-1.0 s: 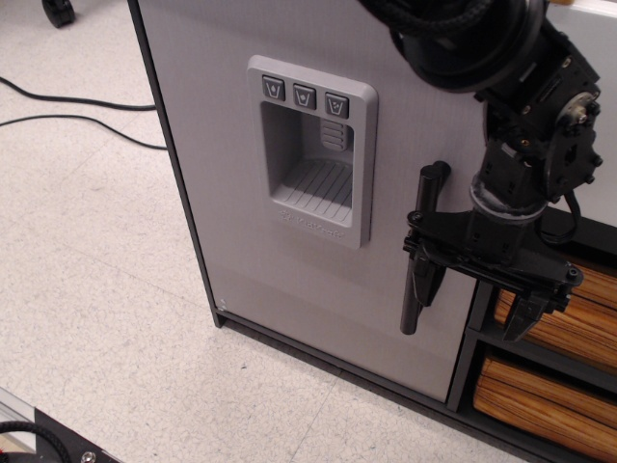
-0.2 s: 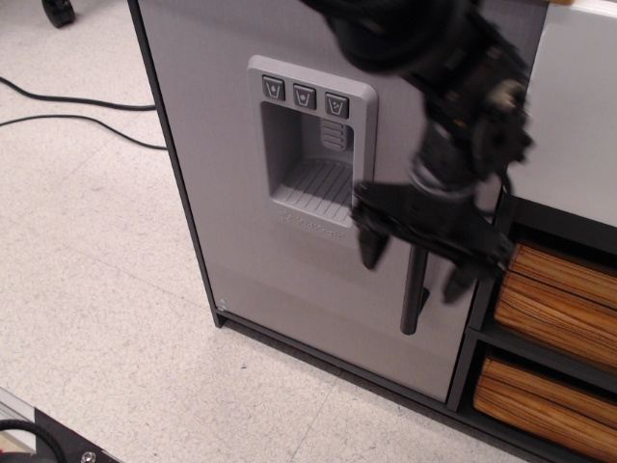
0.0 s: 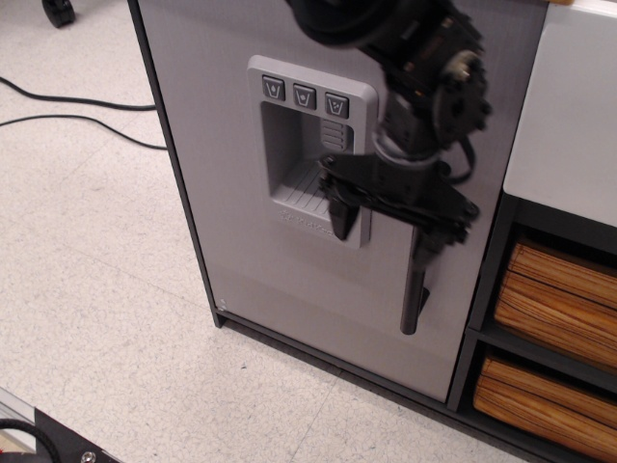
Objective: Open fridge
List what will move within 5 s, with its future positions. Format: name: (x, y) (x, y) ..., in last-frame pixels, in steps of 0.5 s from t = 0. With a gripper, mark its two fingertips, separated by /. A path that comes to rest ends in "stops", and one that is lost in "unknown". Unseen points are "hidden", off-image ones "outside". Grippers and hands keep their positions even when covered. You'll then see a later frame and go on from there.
gray fridge door: (330, 174) (330, 174) (330, 174) (328, 177) (315, 193) (314, 194) (313, 195) (312, 196) (312, 196) (312, 196) (303, 203)
black robot gripper: (341, 239)/(418, 270) (375, 203)/(451, 229) (401, 187)/(473, 214) (402, 199)/(438, 214) (363, 237)/(389, 252) (387, 278)/(433, 305) (410, 318)/(478, 358) (449, 331)/(524, 376) (498, 326)/(572, 370) (477, 291)/(550, 328) (445, 273)/(517, 307)

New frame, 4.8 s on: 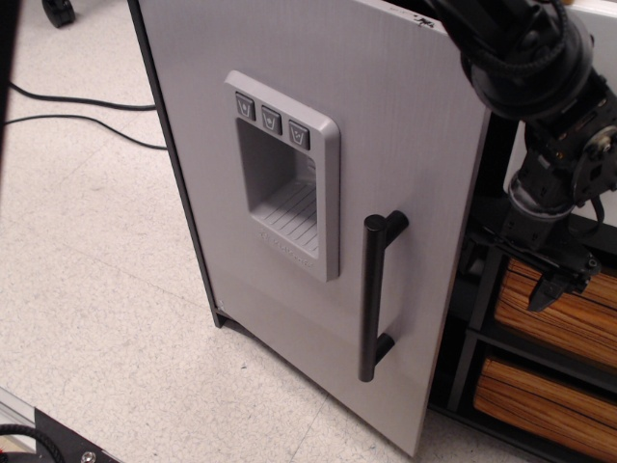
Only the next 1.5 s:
gray fridge door: (311, 197) (286, 215) (241, 245) (197, 274)
black robot gripper: (461, 276)/(533, 311) (413, 274)/(485, 307) (328, 291)/(405, 325) (244, 307)/(325, 342)

